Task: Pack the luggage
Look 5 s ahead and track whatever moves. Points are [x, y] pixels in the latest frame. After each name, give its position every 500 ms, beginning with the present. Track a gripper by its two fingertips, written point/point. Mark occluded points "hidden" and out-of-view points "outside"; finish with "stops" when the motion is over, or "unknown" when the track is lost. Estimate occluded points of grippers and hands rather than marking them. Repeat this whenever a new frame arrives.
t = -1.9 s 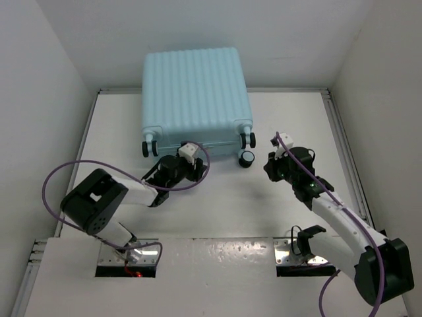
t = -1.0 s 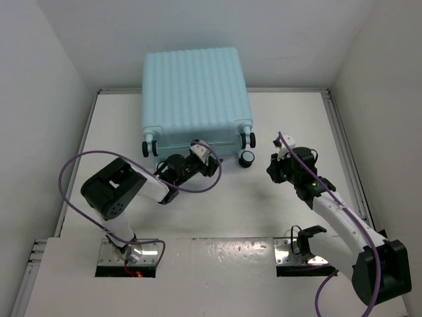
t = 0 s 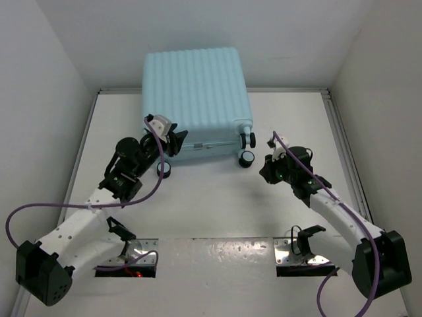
robot's left gripper: [177, 123]/[187, 130] [171, 132]/[180, 138] [144, 129]/[160, 133] [135, 139]/[151, 141] [136, 142]/[154, 144] [145, 145]/[159, 145] [146, 145]/[159, 145] [145, 140]/[158, 140] stops
robot's right gripper: [260, 171]/[262, 170] [243, 170]/[245, 168] [216, 141]/[221, 135] [204, 150]/[208, 142] [204, 154]/[208, 145] [206, 154]/[212, 144] [207, 151]/[213, 142] [203, 144]/[209, 136] [204, 141]/[204, 141] [223, 152]/[225, 148] [211, 151]/[218, 146]

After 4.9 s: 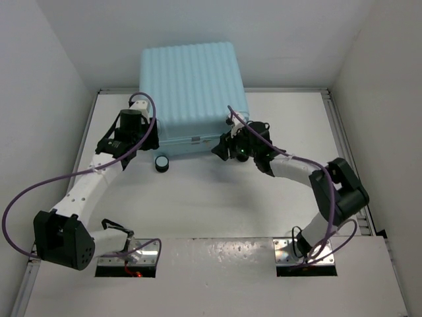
robot's left gripper: [145, 139]/[158, 139] [146, 138]/[158, 138] [150, 140]/[162, 139] [159, 143]/[170, 141] [165, 146]/[176, 143] stops
robot's right gripper: [213, 149]/[220, 144] [208, 149]/[213, 145] [220, 153]/[227, 152] [223, 159]/[233, 163] [219, 148]/[228, 149] [218, 143]/[227, 144] [218, 142]/[227, 144] [203, 162]/[211, 160] [204, 160]/[213, 157] [210, 155]/[221, 154] [209, 149]/[219, 148]

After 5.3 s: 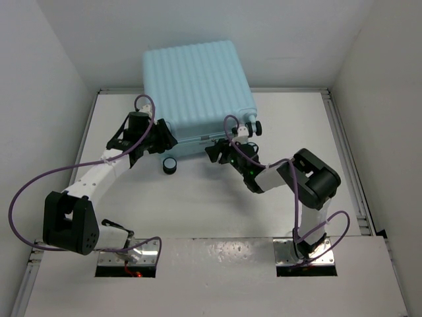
robot's left gripper: [168, 146]/[178, 142] [168, 146]/[178, 143] [168, 146]/[178, 143] [165, 145]/[175, 141] [152, 144]/[163, 142] [139, 133]/[150, 133] [129, 132]/[140, 133] [126, 126]/[145, 128] [156, 123]/[178, 128] [137, 119]/[159, 115] [112, 103]/[137, 99]
robot's right gripper: [208, 147]/[218, 145] [212, 143]/[212, 143] [220, 144]/[220, 144] [235, 143]/[235, 143] [251, 142]/[251, 142] [250, 133]/[250, 133] [246, 107]/[246, 107] [248, 93]/[248, 93] [254, 97]/[254, 97] [253, 96]/[253, 96] [248, 96]/[248, 96]

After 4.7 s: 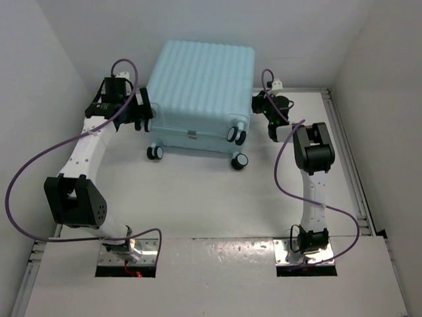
light blue wheeled suitcase: [200, 98] [185, 100] [144, 103] [137, 104] [138, 104] [141, 104] [161, 108] [203, 118] [206, 111] [206, 100] [205, 97]
robot's left gripper: [124, 117]/[147, 112] [90, 95]/[116, 89] [148, 103]/[171, 108] [134, 126]/[157, 134] [146, 150]/[161, 157] [146, 151]/[160, 159] [145, 153]/[157, 163] [145, 149]/[154, 160] [140, 142]/[149, 152] [133, 117]/[144, 126] [135, 115]/[145, 124]
robot's right gripper: [249, 97]/[249, 97] [237, 97]/[237, 97] [196, 112]/[196, 112] [193, 114]/[193, 114] [199, 114]/[199, 114] [203, 117]/[203, 117] [221, 133]/[221, 133] [239, 158]/[239, 158] [265, 155]/[265, 155] [265, 130]/[265, 130] [262, 96]/[262, 96]

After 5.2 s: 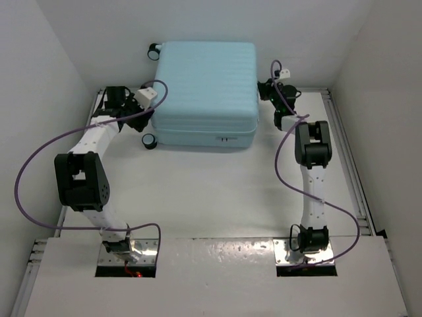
light blue wheeled suitcase: [204, 95] [197, 98] [178, 104] [138, 109] [127, 109] [127, 109] [127, 109] [136, 115] [141, 118] [137, 110] [140, 116]
robot's left gripper: [135, 117]/[145, 125] [113, 117]/[135, 120] [87, 92]/[115, 98] [179, 136]/[191, 152] [174, 153]/[185, 164] [160, 152]/[171, 161] [162, 153]/[165, 156] [160, 169]/[162, 172] [160, 174]/[161, 177] [159, 161]/[160, 164] [189, 88]/[208, 109]
robot's right gripper: [260, 83]/[260, 83] [253, 89]/[253, 89] [235, 104]/[235, 104] [199, 122]/[199, 122] [186, 130]/[186, 130] [187, 130]/[187, 130] [190, 131]/[190, 131] [211, 136]/[211, 136] [211, 128]/[211, 128] [207, 116]/[207, 116] [255, 94]/[271, 90]

